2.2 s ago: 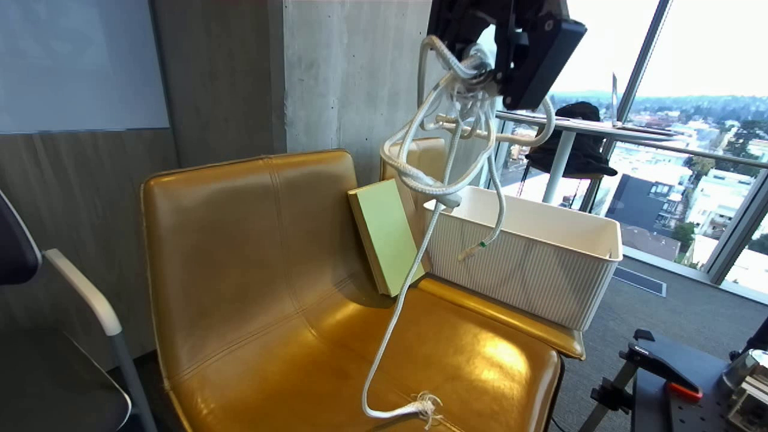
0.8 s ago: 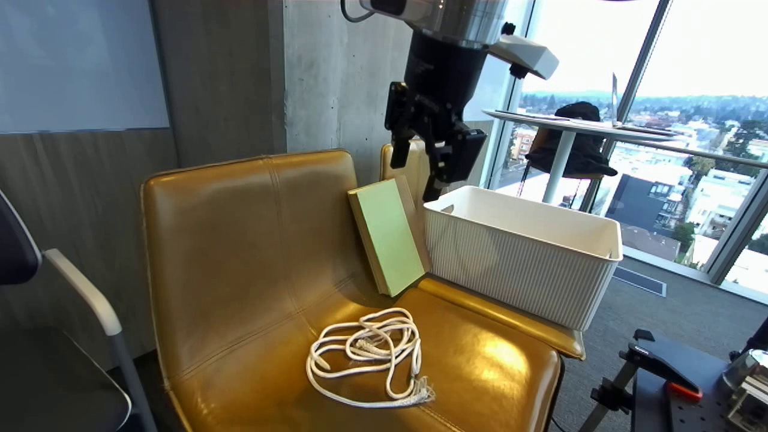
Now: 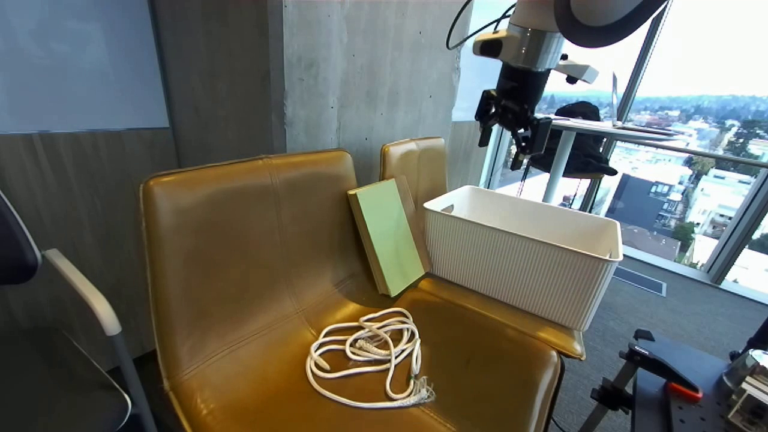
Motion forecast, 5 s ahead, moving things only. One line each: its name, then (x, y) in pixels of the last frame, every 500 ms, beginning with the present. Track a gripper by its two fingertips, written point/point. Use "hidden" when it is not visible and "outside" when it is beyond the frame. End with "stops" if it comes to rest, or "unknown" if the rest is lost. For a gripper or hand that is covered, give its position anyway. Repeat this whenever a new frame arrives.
gripper: (484, 147)/(513, 168) (514, 173)/(544, 192) (512, 205)/(541, 224) (507, 205)/(529, 227) (503, 228)/(522, 250) (512, 240)/(530, 263) (513, 250)/(530, 273) (518, 260)/(526, 271) (517, 257)/(520, 261) (516, 223)/(518, 227) (524, 165)/(526, 169)

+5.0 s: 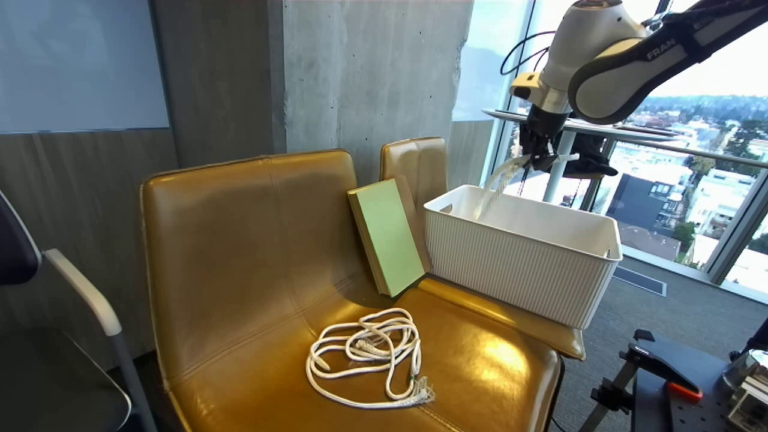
thick cream looped rope: (508, 182) (542, 108) (526, 85) (481, 98) (401, 329) (401, 377) stops
gripper: (524, 165)/(526, 169) (561, 87)/(565, 92) (563, 50)/(569, 55) (508, 63)/(515, 70) (460, 110)/(477, 126) (451, 100)/(481, 130) (480, 126)/(503, 151) (508, 145)/(529, 167) (512, 161)/(532, 181) (507, 177)/(527, 196) (496, 192)/(517, 211)

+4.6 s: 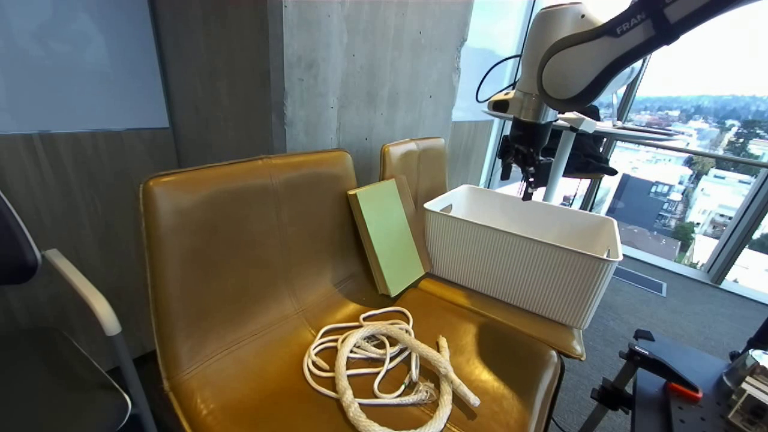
thick white frayed rope: hidden hidden hidden hidden hidden hidden hidden hidden (522, 241) (528, 222) (521, 186)
gripper: (506, 180)/(526, 199) (493, 197)/(514, 217) (497, 227)/(518, 247) (494, 235)/(514, 256) (493, 253)/(513, 274) (489, 251)/(503, 266) (495, 253)/(498, 256) (499, 251)/(502, 254) (497, 223)/(499, 227) (500, 189)/(503, 192) (489, 132)/(492, 136)

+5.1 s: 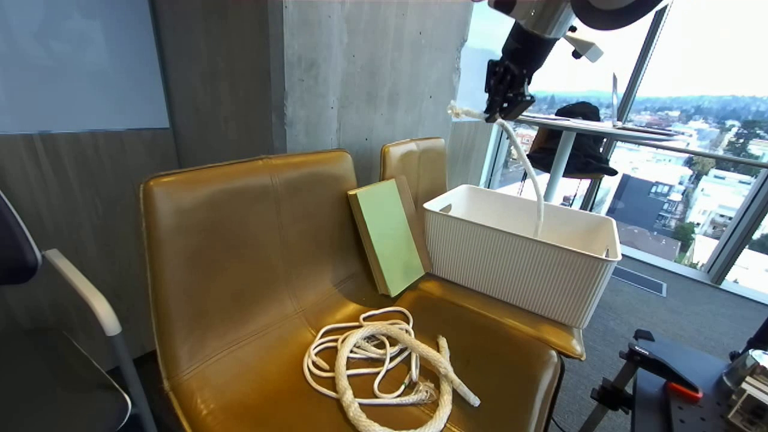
thick white frayed rope: (520, 181) (486, 130) (454, 101) (437, 88) (433, 90) (464, 133) (494, 175) (504, 215) (500, 254) (495, 292) (486, 311)
gripper: (487, 121)/(490, 126) (447, 24)/(450, 29) outside outside outside (396, 46)/(402, 51) outside outside (451, 110)/(457, 113) (436, 168)/(443, 173) (415, 190)/(421, 196)

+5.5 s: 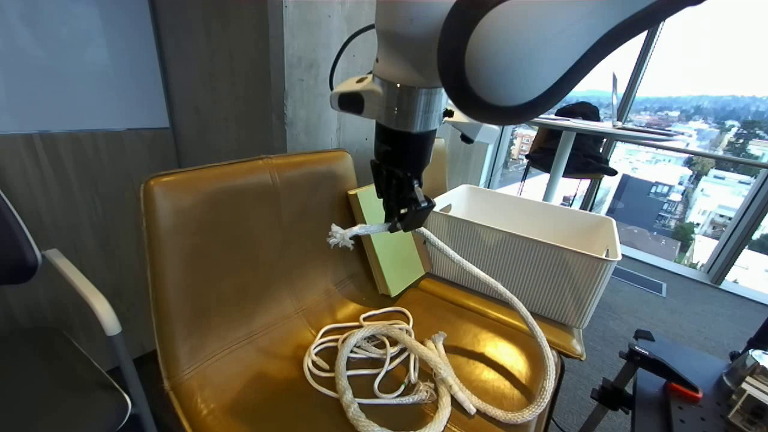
thick white frayed rope: (474, 325) (458, 334) (462, 351) (473, 378) (479, 388) stops
gripper: (392, 225)/(397, 231) (379, 248)/(384, 253) (386, 285)/(393, 290) (414, 326)/(430, 341) (402, 259)/(436, 294) (432, 202)/(460, 233) (482, 131)/(503, 151) (504, 112)/(525, 130) (503, 113)/(524, 130) (511, 129)/(528, 146) (497, 152)/(506, 173)

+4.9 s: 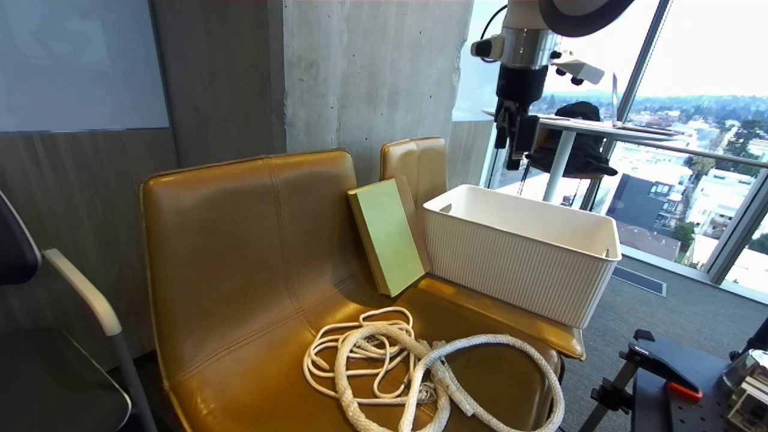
gripper: (501, 148)/(513, 168) (493, 157)/(493, 180) (495, 155)/(486, 178) (496, 153)/(487, 176) (483, 179)/(470, 204) (499, 175)/(482, 196) (494, 188)/(475, 205) (483, 215)/(465, 229) (470, 229)/(454, 242) (464, 237)/(449, 251) (457, 243)/(448, 251)

